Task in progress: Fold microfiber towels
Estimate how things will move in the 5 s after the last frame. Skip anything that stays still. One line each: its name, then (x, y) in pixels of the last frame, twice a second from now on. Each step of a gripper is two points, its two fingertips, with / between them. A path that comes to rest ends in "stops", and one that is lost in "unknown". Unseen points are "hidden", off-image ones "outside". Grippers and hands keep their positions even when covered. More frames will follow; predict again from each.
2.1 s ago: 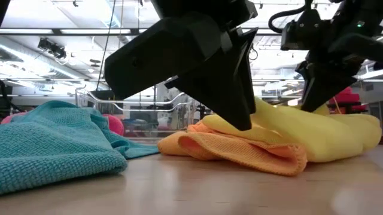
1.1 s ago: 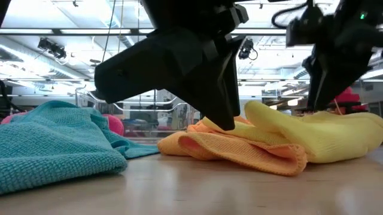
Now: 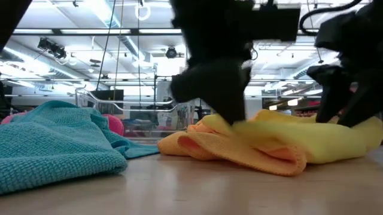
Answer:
yellow microfiber towel: (308, 138) (303, 141) (298, 140) (293, 139) (294, 139) (306, 141) (353, 154) hidden hidden hidden hidden
orange microfiber towel: (235, 145) (226, 145) (226, 145) (226, 145) (226, 145) (226, 143) stops
robot's left gripper: (240, 132)/(239, 137) (230, 142)/(229, 147) (229, 119)/(228, 123) (227, 119)/(225, 123) (226, 120)/(225, 123) (226, 88)/(225, 89) (208, 72)/(207, 73) (207, 73)/(205, 75) (199, 76)/(197, 77) (197, 77)/(196, 78) (203, 77)/(202, 78)
robot's right gripper: (340, 130)/(319, 124) (343, 110)/(324, 107) (362, 121)/(331, 116) (367, 163)/(310, 134) (330, 159)/(296, 133) (339, 157)/(331, 154) outside outside outside outside outside

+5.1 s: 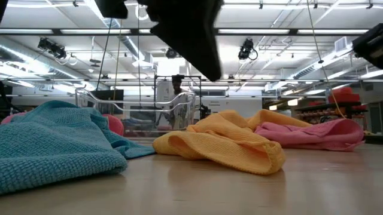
yellow microfiber towel: hidden hidden hidden (328, 140) (327, 137) (326, 137) (326, 137) (331, 136) (339, 131) (346, 131) (354, 142)
orange microfiber towel: (227, 142) (227, 142) (227, 142) (225, 142) (226, 142) (227, 144) (229, 145) (237, 147) (241, 145) stops
robot's left gripper: (220, 81)/(219, 82) (331, 83)/(334, 83) (291, 80)/(291, 81) (265, 89)/(266, 89) (259, 107)/(253, 121) (267, 88)/(241, 117) (293, 103)/(259, 134) (307, 103)/(280, 132) (314, 102)/(313, 105) (328, 104)/(328, 106) (343, 142)/(343, 146)
robot's right gripper: outside outside outside (324, 158)/(299, 154) (374, 92)/(338, 98) outside/(347, 106) (382, 98)/(345, 102) (380, 95)/(343, 100) (365, 96)/(334, 100) outside/(362, 90) outside/(366, 120)

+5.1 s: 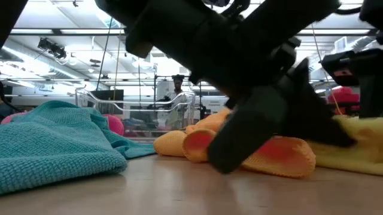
yellow microfiber towel: (356, 145) (357, 144) (355, 142) (355, 139) (353, 140) (353, 140) (354, 140) (341, 146) (342, 145) (342, 145) (337, 145)
pink microfiber towel: hidden hidden (312, 135) (308, 133) (305, 131) (305, 131) (304, 131) (288, 128) (288, 128) (288, 128) (277, 128)
robot's left gripper: (353, 139)/(354, 143) (362, 126)/outside (343, 62)/(357, 71) (317, 55)/(324, 59) (314, 58)/(321, 62) (296, 74)/(301, 80) (273, 96)/(277, 103) (270, 98)/(273, 106) (268, 100)/(270, 108) (255, 109)/(257, 117) (246, 114)/(245, 124)
robot's right gripper: outside/(364, 125) outside/(358, 127) outside outside/(362, 156) outside/(357, 128) outside/(354, 107) (353, 154)/(340, 147) (335, 156)/(303, 146) (367, 88)/(331, 89) (328, 127)/(321, 127) (338, 164)/(317, 156)

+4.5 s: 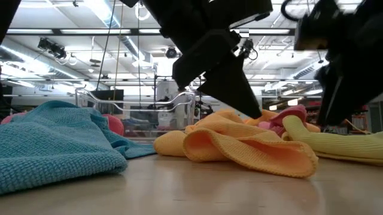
yellow microfiber towel: (342, 145) (337, 145) (331, 142) (331, 142) (331, 142) (359, 142) (335, 140) (335, 140) (335, 140) (334, 133) (329, 125)
orange microfiber towel: (240, 145) (240, 145) (230, 144) stops
pink microfiber towel: (288, 128) (277, 128) (265, 128) (265, 128) (265, 128) (269, 133) (268, 133) (268, 133) (268, 133) (267, 131) (262, 129)
robot's left gripper: (255, 109)/(257, 117) (246, 114)/(245, 124) (262, 103)/(262, 113) (309, 90)/(312, 110) (293, 93)/(294, 113) (293, 84)/(296, 98) (320, 81)/(329, 95) (325, 94)/(331, 109) (331, 115)/(334, 133) (315, 119)/(316, 126) (292, 90)/(292, 90)
robot's right gripper: (328, 127)/(321, 127) (338, 164)/(317, 156) (334, 111)/(314, 109) outside/(373, 95) (327, 138)/(318, 135) outside (340, 141)/(323, 138) outside/(368, 113) outside/(379, 112) outside outside/(351, 98)

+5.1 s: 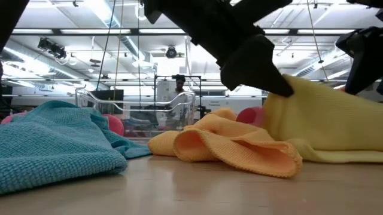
yellow microfiber towel: (328, 124) (326, 127) (324, 131) (323, 130) (323, 128) (333, 107) (344, 90) (353, 97) (340, 117) (326, 138) (320, 145)
orange microfiber towel: (230, 144) (229, 144) (227, 144) (226, 143) (226, 143) (225, 143) (224, 143) (224, 143) (221, 143) (217, 143) (217, 142)
pink microfiber towel: (261, 128) (257, 128) (253, 128) (250, 129) (250, 129) (255, 128) (259, 128) (260, 128) (255, 128) (251, 128) (248, 127)
robot's left gripper: (288, 94)/(288, 94) (272, 106)/(272, 107) (263, 114)/(263, 114) (256, 118)/(256, 118) (253, 119)/(254, 120) (275, 107)/(275, 107) outside (350, 9)/(353, 5) (268, 124)/(269, 124) (240, 135)/(243, 137) (225, 109)/(228, 111)
robot's right gripper: outside/(350, 93) (376, 105)/(346, 101) (382, 110)/(337, 103) outside/(354, 112) (367, 122)/(360, 120) outside outside outside outside (349, 138)/(340, 139) (343, 101)/(330, 105)

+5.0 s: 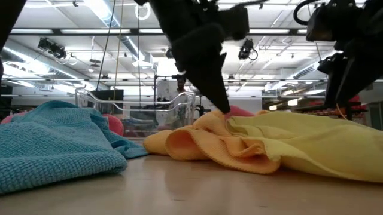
robot's left gripper: (225, 109)/(228, 111) (274, 107)/(272, 120) (261, 127)/(254, 141) (257, 132)/(256, 133) (244, 118)/(242, 120) (251, 123)/(247, 129) (258, 102)/(245, 115) (260, 106)/(260, 112) (248, 112)/(246, 119) (246, 106)/(244, 111) (255, 88)/(259, 88)
robot's right gripper: (343, 101)/(330, 105) outside/(363, 96) outside/(359, 94) outside/(355, 89) outside/(355, 89) outside/(363, 95) outside/(362, 101) (332, 118)/(318, 117) (332, 131)/(316, 139) (339, 149)/(326, 151) (350, 147)/(348, 147)

